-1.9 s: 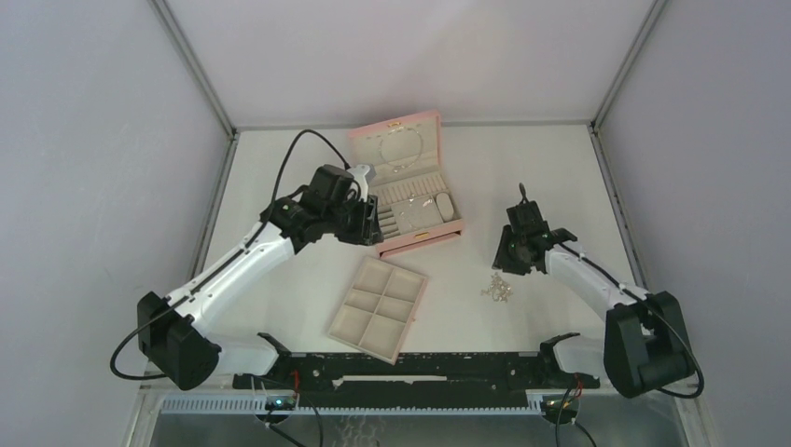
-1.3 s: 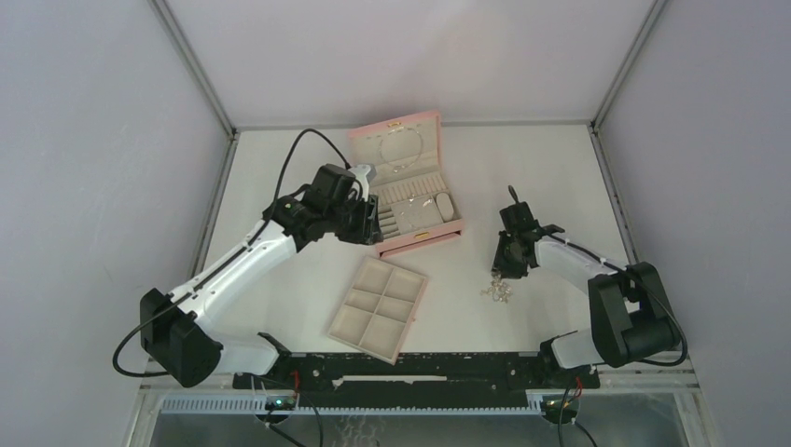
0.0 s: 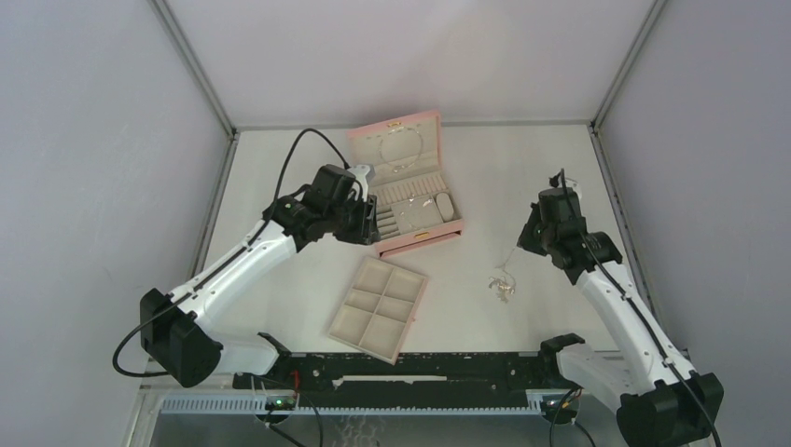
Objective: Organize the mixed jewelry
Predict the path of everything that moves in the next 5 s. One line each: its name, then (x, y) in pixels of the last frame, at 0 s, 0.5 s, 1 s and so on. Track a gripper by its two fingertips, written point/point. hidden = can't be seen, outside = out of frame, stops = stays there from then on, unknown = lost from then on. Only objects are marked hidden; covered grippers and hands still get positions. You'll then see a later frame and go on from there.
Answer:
silver chain necklace: (503, 283) (505, 276) (504, 279) (504, 279) (504, 279) (505, 277) (508, 270) (511, 254) (502, 232) (494, 209) (460, 212)
robot's left gripper: (367, 235)/(379, 237) (367, 232)/(380, 234) (367, 231)/(380, 233) (367, 231)/(379, 233) (366, 230)/(379, 233) (366, 231)/(378, 233) (365, 231)/(378, 233) (364, 231)/(376, 234) (359, 228)/(372, 230) (344, 219)/(357, 220) (327, 215)/(341, 215)
robot's right gripper: (523, 237)/(523, 237) (556, 185)/(556, 185) (544, 193)/(544, 193) (505, 265)/(515, 268) (495, 278)/(506, 280) (496, 283)/(506, 284) (502, 278)/(502, 278) (511, 236)/(511, 236) (530, 195)/(530, 195) (522, 179)/(522, 179) (476, 178)/(476, 178)

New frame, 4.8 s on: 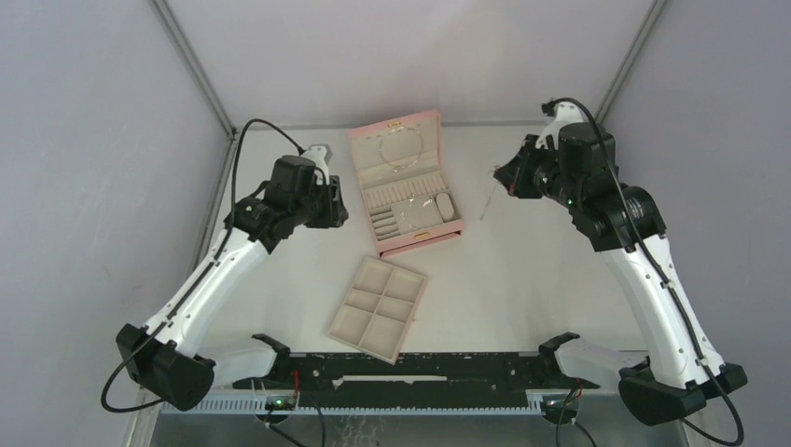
silver chain necklace: (489, 196) (422, 231) (409, 251) (403, 260) (404, 273) (404, 280) (402, 284) (400, 285) (400, 285) (400, 285) (424, 279)
beige six-compartment drawer tray: (378, 309) (378, 309) (378, 309) (378, 309) (378, 309) (378, 309) (378, 309) (378, 309) (378, 309) (378, 309) (401, 303)
robot's left gripper: (333, 213)/(346, 214) (321, 218)/(334, 218) stops
robot's right gripper: (497, 173)/(497, 173) (429, 202)/(429, 202) (400, 231)/(400, 231) (400, 236)/(400, 236) (398, 252)/(398, 252) (394, 265)/(394, 265) (396, 272)/(396, 272) (403, 271)/(412, 266) (415, 282)/(425, 283) (420, 287)/(430, 289) (427, 284)/(428, 285)

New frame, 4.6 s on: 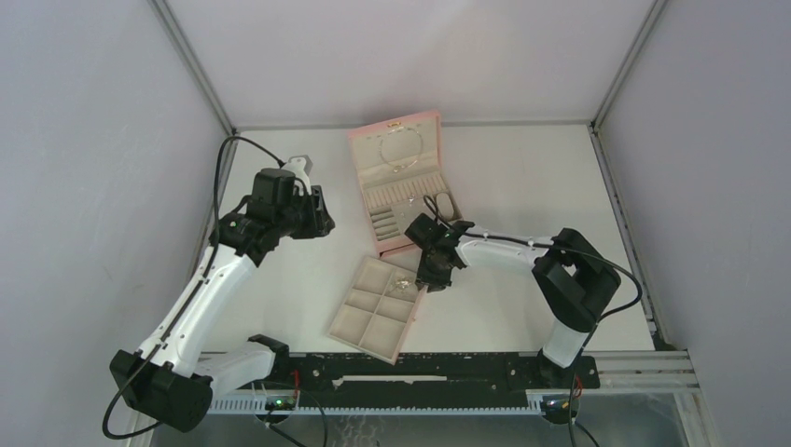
silver chain necklace: (400, 285) (433, 277) (465, 268) (467, 268) stops
beige six-compartment drawer tray: (378, 309) (411, 300) (443, 292) stops
robot's left gripper: (319, 224)/(333, 223) (322, 224)/(336, 223) (331, 187)/(348, 185) (349, 169)/(362, 173) (345, 157)/(356, 164) (353, 155)/(360, 162) (357, 165)/(360, 167) (353, 148)/(360, 155) (359, 144)/(363, 149) (357, 147)/(361, 151) (344, 166)/(350, 169)
robot's right gripper: (422, 286)/(428, 288) (438, 281)/(439, 282) (489, 273)/(489, 273) (492, 271)/(492, 271) stops

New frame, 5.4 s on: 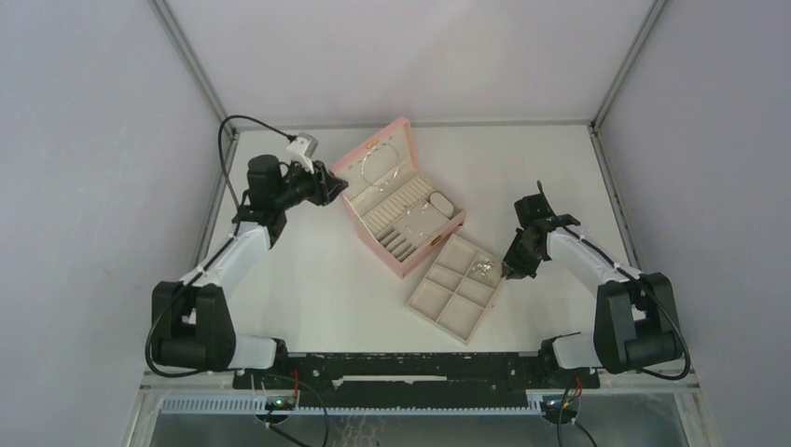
silver chain necklace: (482, 268) (485, 262) (488, 256) (487, 253) (487, 249) (479, 242) (468, 233) hidden hidden hidden hidden
beige six-compartment drawer tray: (459, 286) (461, 279) (463, 272) (463, 270) (462, 264) (454, 255) (442, 246) (431, 235) (430, 235) (420, 227) hidden
pink jewelry box: (398, 199) (399, 199) (399, 200) (399, 200) (399, 200) (399, 200) (399, 200) (400, 200) (402, 200) (403, 199) (423, 220)
robot's left gripper: (340, 179)/(347, 182) (341, 183)/(348, 185) (341, 185)/(349, 187) (341, 186)/(349, 189) (341, 187)/(348, 190) (342, 188)/(349, 190) (344, 188)/(352, 191) (346, 189)/(353, 192) (347, 188)/(354, 191) (350, 189)/(357, 193) (378, 211)/(385, 221)
robot's right gripper: (505, 275)/(505, 275) (512, 276)/(512, 276) (512, 261)/(512, 261) (510, 261)/(510, 261) (511, 256)/(511, 256) (507, 254)/(507, 254) (488, 240)/(488, 240) (465, 215)/(473, 223) (481, 244)/(481, 244) (454, 229)/(454, 229) (481, 225)/(481, 225)

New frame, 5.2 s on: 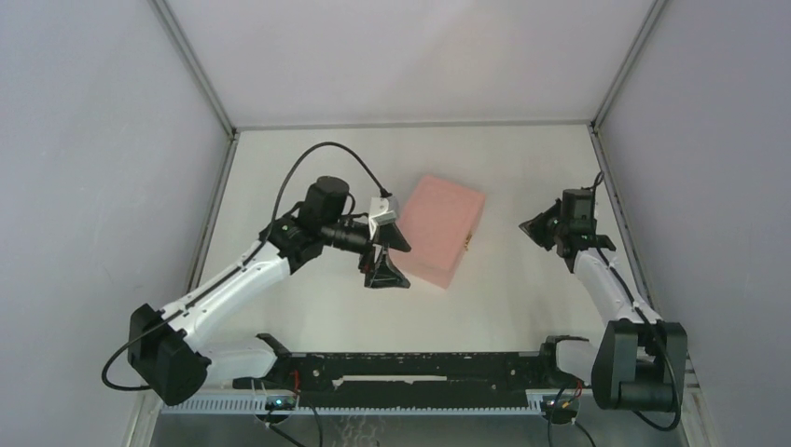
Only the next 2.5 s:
robot's left gripper: (410, 250)/(410, 281) (409, 200)/(429, 220) (362, 192)/(389, 200) (357, 201)/(385, 207) (342, 198)/(371, 202) (295, 186)/(330, 182)
robot's right gripper: (521, 225)/(521, 225) (490, 215)/(490, 215) (465, 214)/(465, 214) (458, 208)/(458, 208) (450, 228)/(450, 228) (537, 160)/(571, 181)

